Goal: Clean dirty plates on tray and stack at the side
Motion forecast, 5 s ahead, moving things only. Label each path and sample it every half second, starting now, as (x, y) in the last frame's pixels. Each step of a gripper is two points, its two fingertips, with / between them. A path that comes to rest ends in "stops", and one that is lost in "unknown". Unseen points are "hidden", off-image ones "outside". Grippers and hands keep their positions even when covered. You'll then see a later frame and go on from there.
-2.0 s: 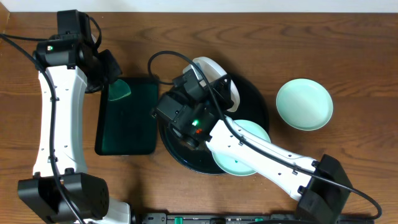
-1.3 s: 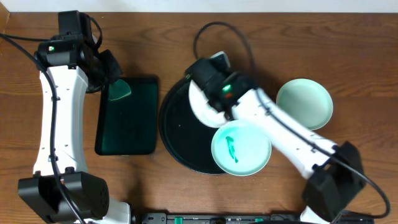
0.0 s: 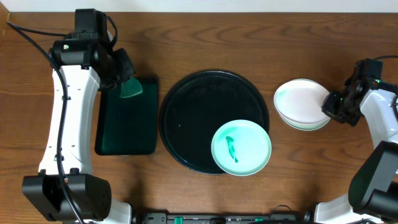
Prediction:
mint green plate: (241, 147) (241, 147) (241, 147) (238, 147) (229, 137) (217, 118) (218, 119) (215, 119) stops
green sponge: (129, 85) (129, 85) (129, 85) (129, 85) (130, 85) (133, 87) (144, 84) (158, 89) (187, 109) (201, 118) (200, 118)
robot's left gripper: (123, 74)/(124, 73) (123, 74)/(124, 73) (123, 74)/(124, 73) (123, 73)/(124, 73) (123, 75)/(125, 75) (125, 77)/(126, 77) (140, 72)/(142, 71) (154, 77)/(155, 76) (189, 102)/(191, 101) (202, 112)/(203, 112) (219, 110)/(221, 110)
robot's right gripper: (328, 113)/(330, 114) (321, 102)/(330, 107) (268, 135)/(279, 138) (263, 148)/(268, 149) (257, 130)/(257, 130) (242, 116)/(247, 117) (240, 111)/(246, 111) (240, 115)/(240, 115) stops

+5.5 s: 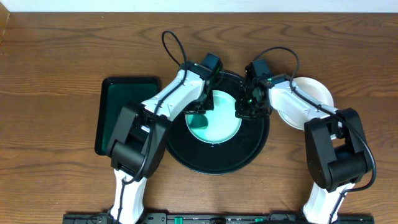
mint green plate: (213, 117) (214, 117) (214, 117) (213, 116) (213, 116) (213, 116) (213, 114) (218, 106) (229, 90) (226, 92) (212, 102)
green sponge: (198, 118) (210, 121) (217, 115) (207, 118) (214, 120) (198, 119) (171, 104) (138, 96) (133, 96) (131, 96) (130, 94)
robot's left gripper: (195, 112)/(197, 112) (220, 118)/(221, 118) (212, 104)/(213, 104) (205, 115)/(207, 114) (213, 111)/(214, 111) (190, 112)/(192, 112) (165, 90)/(167, 90) (127, 86)/(129, 85) (126, 85)/(128, 85) (122, 86)/(124, 85) (122, 84)/(123, 83)
robot's right gripper: (239, 116)/(239, 116) (239, 115)/(239, 115) (239, 115)/(239, 115) (239, 115)/(239, 115) (239, 115)/(239, 115) (239, 115)/(239, 115) (238, 116)/(238, 116) (245, 97)/(245, 97) (250, 89)/(250, 89) (247, 90)/(247, 90) (243, 97)/(243, 97)

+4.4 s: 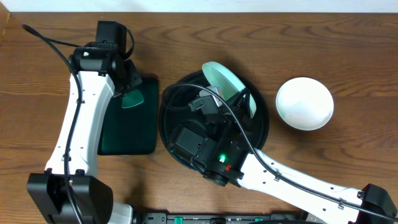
mint green plate: (229, 90) (214, 100) (238, 96) (309, 87) (309, 99) (304, 103) stops
green sponge: (131, 96) (130, 94) (130, 93) (130, 92) (130, 91) (130, 91) (128, 109) (127, 119) stops
robot's left gripper: (123, 86)/(125, 85) (122, 84)/(123, 83) (122, 82)/(124, 82) (122, 82)/(124, 81) (122, 81)/(124, 80) (122, 82)/(124, 81) (126, 96)/(128, 96) (115, 118)/(133, 113) (103, 105)/(126, 98) (97, 101)/(121, 93) (97, 101)/(121, 93)
robot's right gripper: (247, 90)/(247, 90) (246, 94)/(246, 94) (252, 88)/(252, 88) (337, 101)/(337, 101) (335, 111)/(335, 111) (320, 112)/(334, 123) (300, 91)/(328, 104) (298, 93)/(326, 104) (310, 86)/(344, 94) (324, 99)/(366, 104) (328, 118)/(371, 124)

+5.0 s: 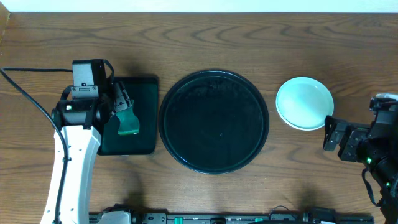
robot's left gripper: (97, 101)/(121, 93) (97, 102)/(121, 93) (97, 102)/(121, 94) (97, 102)/(121, 93) (97, 102)/(121, 93) (97, 102)/(121, 94) (96, 103)/(121, 96) (106, 124)/(130, 120) (108, 130)/(132, 127) stops
robot's right gripper: (328, 118)/(371, 124) (329, 105)/(373, 108) (301, 127)/(338, 124) (289, 130)/(324, 124) stops

